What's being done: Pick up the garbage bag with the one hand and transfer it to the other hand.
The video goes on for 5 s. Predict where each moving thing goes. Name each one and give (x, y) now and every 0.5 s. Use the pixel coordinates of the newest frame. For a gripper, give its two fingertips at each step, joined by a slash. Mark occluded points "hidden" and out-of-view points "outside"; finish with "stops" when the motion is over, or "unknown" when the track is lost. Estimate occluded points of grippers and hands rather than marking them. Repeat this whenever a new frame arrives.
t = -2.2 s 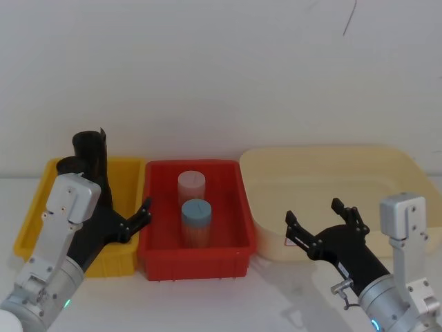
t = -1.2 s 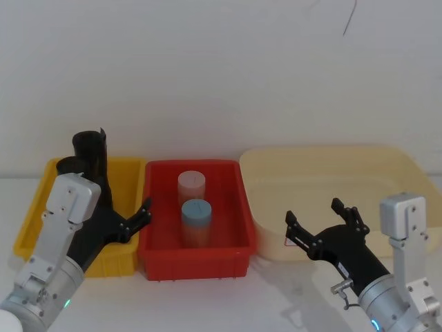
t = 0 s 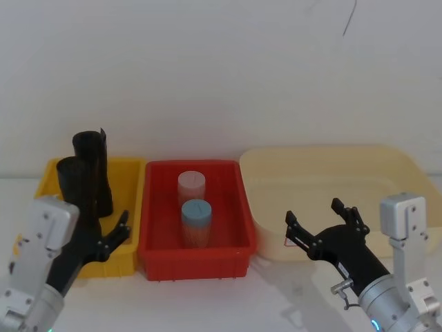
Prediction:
black garbage bag roll: (79, 201) (79, 201) (79, 201) (79, 201) (79, 201) (81, 199) (89, 186) (96, 174) (129, 153) (177, 127) (234, 129)
robot's left gripper: (79, 195)/(128, 216) (48, 203)/(102, 217) (37, 198)/(90, 207) (43, 187)/(93, 195) (57, 177)/(103, 187) (66, 169)/(109, 179) (76, 164)/(102, 171) (81, 145)/(106, 153) (115, 104)/(141, 116) (170, 82)/(195, 96) (228, 86)/(251, 101)

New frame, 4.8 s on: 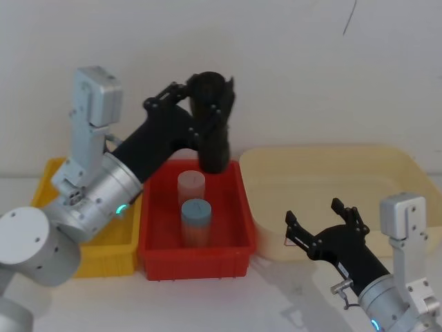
black garbage bag roll: (211, 122) (255, 138) (270, 148) (273, 151) (274, 151) (274, 151) (274, 151) (274, 151) (274, 151) (276, 150) (292, 141)
robot's left gripper: (205, 81)/(229, 97) (253, 97)/(275, 113) (261, 107)/(282, 122) (262, 110)/(283, 124) (262, 110)/(284, 125) (262, 111)/(284, 125) (262, 111)/(284, 125) (262, 111)/(284, 125) (262, 111)/(284, 125) (261, 109)/(286, 126) (253, 105)/(293, 132)
robot's right gripper: (288, 217)/(332, 203) (288, 217)/(332, 203) (288, 217)/(332, 203) (281, 215)/(326, 196) (267, 221)/(312, 195) (255, 213)/(299, 186) (248, 196)/(292, 170) (243, 186)/(286, 162) (254, 173)/(281, 158) (259, 167)/(283, 155) (270, 161)/(294, 151)

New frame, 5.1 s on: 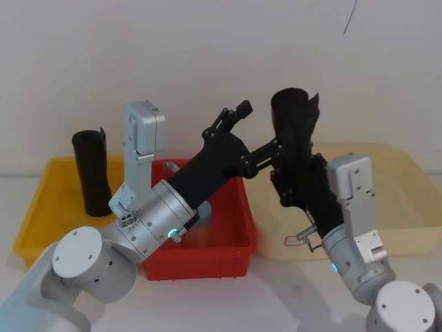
black garbage bag roll: (296, 139) (324, 137) (341, 191) (342, 197) (322, 209) (298, 222) (296, 214) stops
robot's left gripper: (253, 105)/(293, 132) (253, 105)/(293, 132) (252, 106)/(292, 133) (231, 106)/(274, 132) (185, 110)/(231, 133) (152, 117)/(201, 138) (131, 121)/(182, 142) (99, 130)/(153, 148) (85, 136)/(140, 153) (82, 140)/(138, 157) (82, 143)/(138, 160)
robot's right gripper: (275, 160)/(299, 150) (304, 160)/(328, 154) (323, 168)/(365, 165) (316, 175)/(361, 170) (294, 181)/(337, 171) (280, 161)/(325, 150) (255, 161)/(298, 145) (214, 208)/(253, 181) (190, 234)/(225, 204) (179, 233)/(214, 204) (179, 223)/(214, 197)

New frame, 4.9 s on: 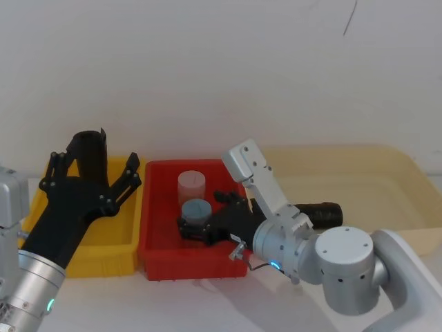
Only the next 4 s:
toothpick jar with blue lid: (196, 223) (196, 223) (197, 222) (204, 210) (226, 171) (249, 132) (275, 139) (288, 164) (291, 182)
robot's right gripper: (179, 224)/(214, 197) (178, 224)/(212, 199) (180, 224)/(209, 203) (184, 210)/(207, 195) (200, 162)/(225, 151) (233, 124)/(260, 115) (262, 132)/(289, 122) (275, 156)/(305, 144) (275, 160)/(314, 147)

